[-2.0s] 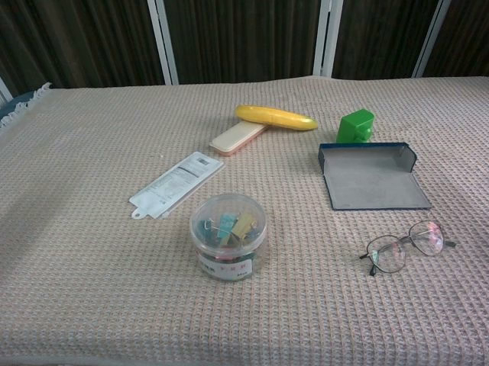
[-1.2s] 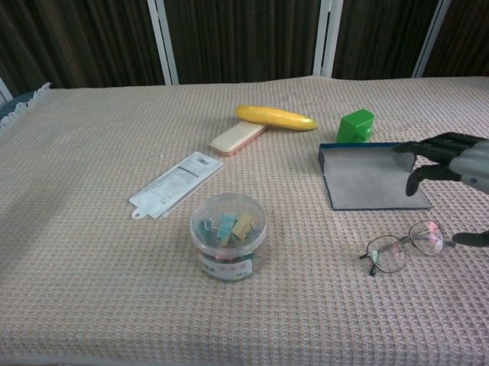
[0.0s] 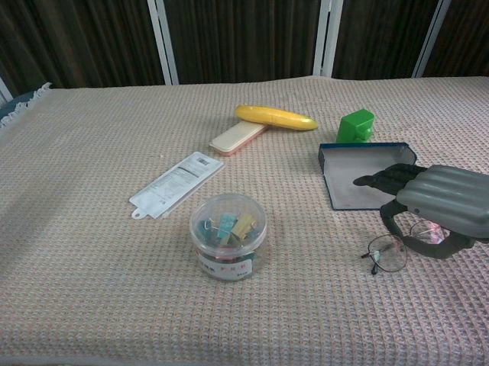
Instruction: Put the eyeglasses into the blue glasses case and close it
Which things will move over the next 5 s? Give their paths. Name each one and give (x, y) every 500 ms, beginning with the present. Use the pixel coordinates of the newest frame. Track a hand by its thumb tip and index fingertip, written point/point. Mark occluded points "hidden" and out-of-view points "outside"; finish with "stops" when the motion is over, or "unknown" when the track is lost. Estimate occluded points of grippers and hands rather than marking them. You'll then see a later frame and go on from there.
wire-rimmed eyeglasses: (407, 246) (399, 226) (382, 183) (367, 163) (360, 161) (360, 163) (360, 163) (359, 163) (356, 159) (348, 152) (346, 150)
blue glasses case: (373, 175) (373, 175) (373, 175) (373, 175) (373, 175) (373, 175) (373, 175) (372, 175) (371, 171) (358, 157) (354, 151)
green plastic toy block: (355, 128) (355, 128) (355, 128) (355, 128) (355, 128) (355, 128) (355, 128) (355, 128) (352, 125) (348, 120) (348, 119)
grey five-fingered robot hand: (404, 240)/(400, 236) (400, 222)/(397, 218) (384, 179)/(381, 175) (369, 160)/(367, 155) (366, 158)/(359, 144) (382, 176)/(365, 144) (411, 221)/(390, 188) (393, 217)/(378, 191) (389, 205)/(382, 185) (382, 181)/(377, 165) (375, 162)/(372, 156)

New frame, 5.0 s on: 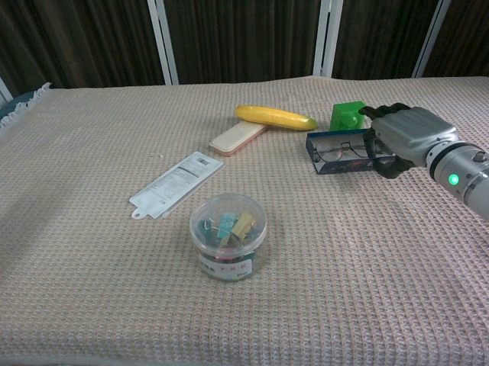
blue glasses case: (354, 151) (363, 164) (377, 187) (372, 189) (369, 188) (369, 190) (368, 191) (368, 191) (369, 190) (367, 188) (366, 188)
grey five-fingered robot hand: (375, 162)/(372, 156) (381, 168)/(376, 156) (399, 183)/(393, 169) (387, 172)/(382, 163) (378, 161)/(373, 163) (377, 164)/(363, 147) (395, 178)/(365, 141) (390, 200)/(358, 166) (381, 203)/(356, 170) (379, 200)/(341, 154) (424, 186)/(380, 118)

